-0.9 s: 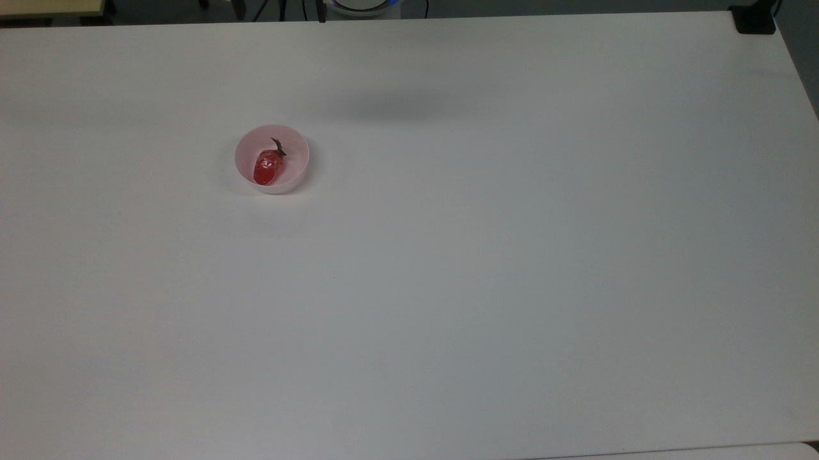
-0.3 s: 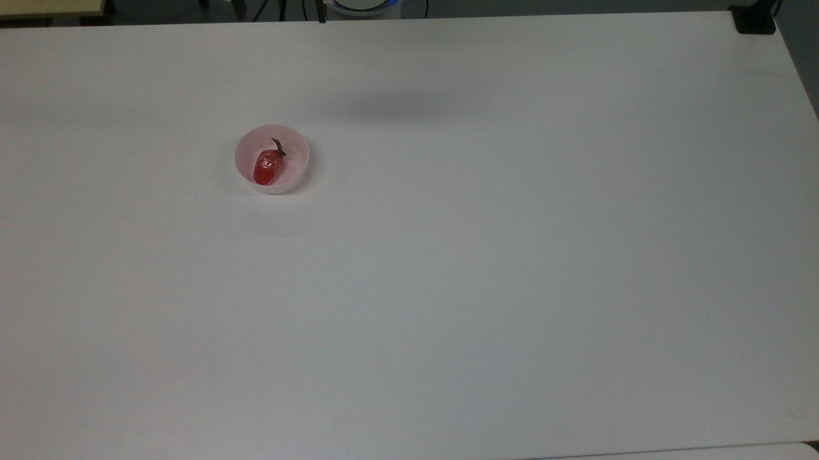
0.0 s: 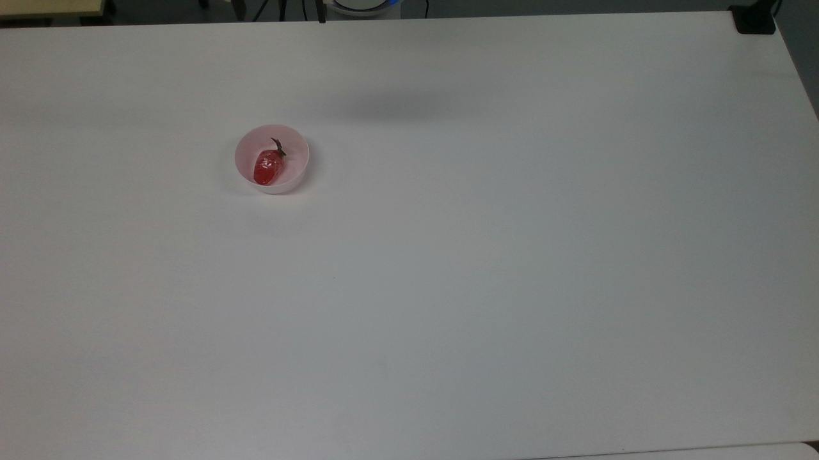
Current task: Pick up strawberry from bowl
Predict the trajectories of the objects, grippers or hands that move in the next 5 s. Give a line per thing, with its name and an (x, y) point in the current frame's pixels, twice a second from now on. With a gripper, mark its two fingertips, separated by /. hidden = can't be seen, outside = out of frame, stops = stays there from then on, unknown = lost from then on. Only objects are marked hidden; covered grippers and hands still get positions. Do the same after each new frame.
red strawberry: (269, 164) (269, 164) (269, 164) (269, 164) (269, 164) (269, 164) (269, 164) (269, 164) (271, 164) (265, 161) (250, 128)
gripper: (242, 11)/(316, 11) (242, 12)/(316, 12) (224, 17)/(297, 12) (197, 70)/(264, 65) (220, 111)/(280, 114) (240, 128)/(289, 148) (253, 154)/(297, 176) (259, 160)/(298, 179) (273, 168)/(295, 179) (269, 166)/(289, 175) (267, 137)/(289, 143)

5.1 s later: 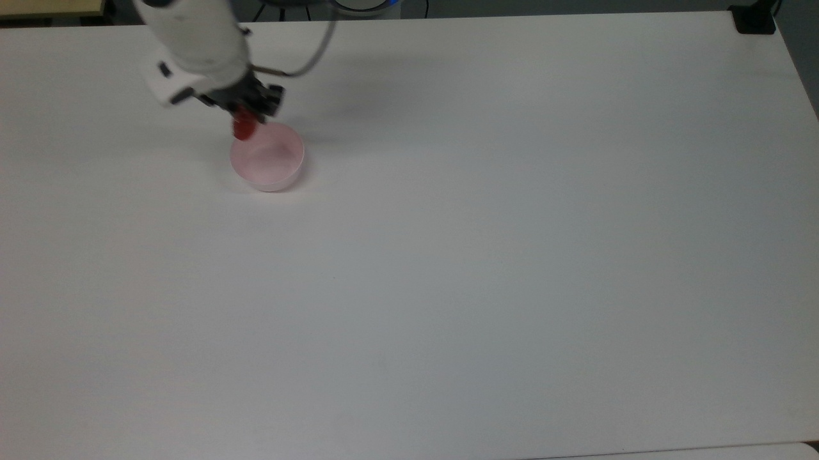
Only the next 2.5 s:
red strawberry: (246, 120) (164, 98) (177, 129) (180, 114) stops
gripper: (244, 121)/(267, 125) (163, 104)/(186, 104) (169, 128)/(199, 127) (148, 114)/(201, 115) (166, 48)/(228, 44) outside

